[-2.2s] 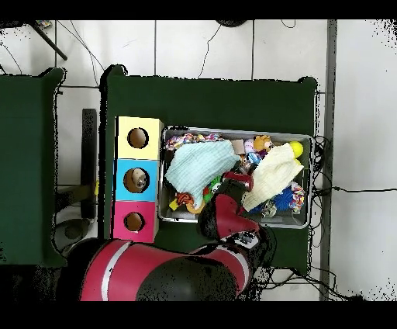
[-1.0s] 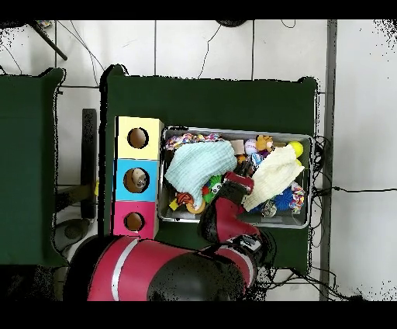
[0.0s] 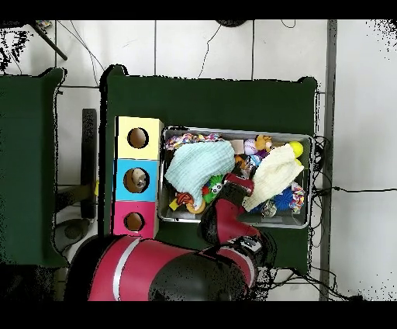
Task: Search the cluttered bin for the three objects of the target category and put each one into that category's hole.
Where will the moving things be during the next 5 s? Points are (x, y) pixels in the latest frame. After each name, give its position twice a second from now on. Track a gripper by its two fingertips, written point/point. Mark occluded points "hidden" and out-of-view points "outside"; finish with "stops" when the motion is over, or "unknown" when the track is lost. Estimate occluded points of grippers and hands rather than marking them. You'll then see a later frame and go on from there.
gripper: (246, 163)/(257, 167) (246, 164)/(257, 168) (251, 171)/(261, 177) (256, 187)/(265, 195) (261, 193)/(270, 201) (251, 197)/(261, 202) (245, 196)/(256, 199) (241, 195)/(252, 198) (240, 192)/(252, 195) (235, 184)/(247, 186) (229, 180)/(241, 182)

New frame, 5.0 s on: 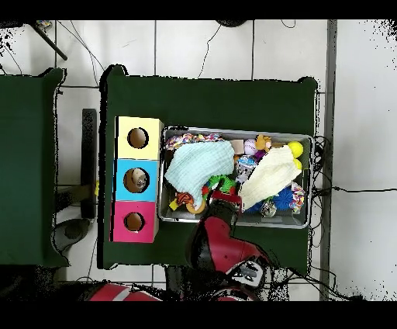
gripper: (229, 180)/(241, 182) (223, 182)/(234, 181) (221, 174)/(232, 171) (220, 171)/(230, 167) (229, 171)/(239, 167) (236, 170)/(247, 167) (234, 166)/(244, 162) (242, 168)/(252, 165) (255, 166)/(265, 163) (253, 170)/(263, 166) (251, 173)/(261, 168)

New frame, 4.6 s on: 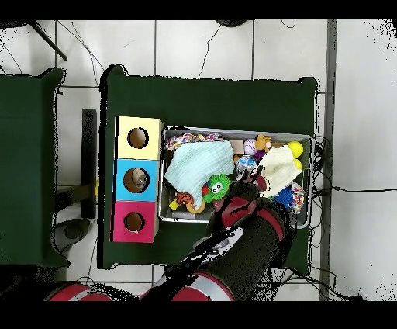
gripper: (253, 171)/(263, 166) (250, 173)/(259, 168) (242, 172)/(252, 167) (232, 171)/(241, 165) (228, 176)/(237, 171) (238, 184)/(247, 180) (248, 192)/(257, 188) (250, 198)/(260, 195) (246, 200)/(255, 196) stops

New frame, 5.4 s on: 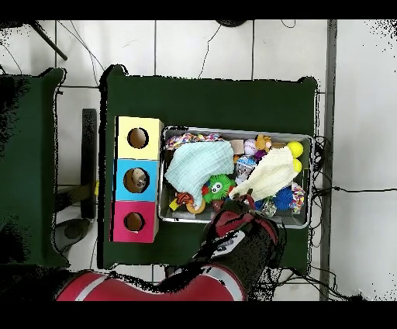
gripper: (242, 193)/(252, 189) (242, 189)/(252, 185) (236, 186)/(247, 183) (233, 181)/(243, 178) (230, 178)/(241, 175) (228, 176)/(239, 174) (228, 174)/(239, 172) (233, 173)/(244, 171) (242, 174)/(253, 173) (242, 173)/(253, 172) (240, 177)/(251, 174)

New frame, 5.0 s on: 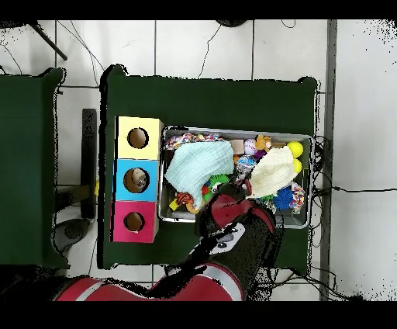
blue and white snack packet: (246, 166) (246, 166) (246, 166) (246, 166) (246, 166) (249, 166) (250, 166) (249, 166) (247, 164) (245, 159) (246, 156)
gripper: (240, 176)/(251, 174) (240, 177)/(250, 174) (236, 176)/(246, 173) (233, 173)/(243, 169) (247, 174)/(258, 171) (254, 176)/(264, 173) (254, 175)/(264, 172) (252, 175)/(262, 171) (250, 174)/(260, 170) (243, 170)/(253, 166) (240, 170)/(249, 166)

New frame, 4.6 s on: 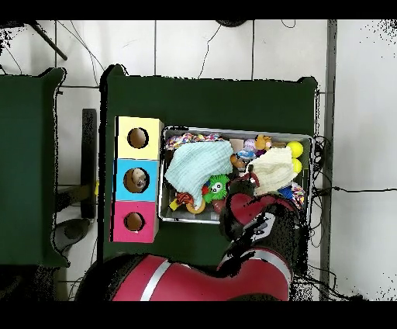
blue and white snack packet: (245, 158) (246, 156) (246, 155) (248, 153) stops
gripper: (242, 170)/(251, 166) (239, 171)/(249, 166) (239, 170)/(249, 166) (239, 165)/(250, 162) (244, 164)/(255, 162) (244, 164)/(255, 162) (243, 162)/(255, 161) (243, 154)/(255, 154) (240, 151)/(251, 153) (236, 158)/(246, 163) (239, 164)/(249, 170)

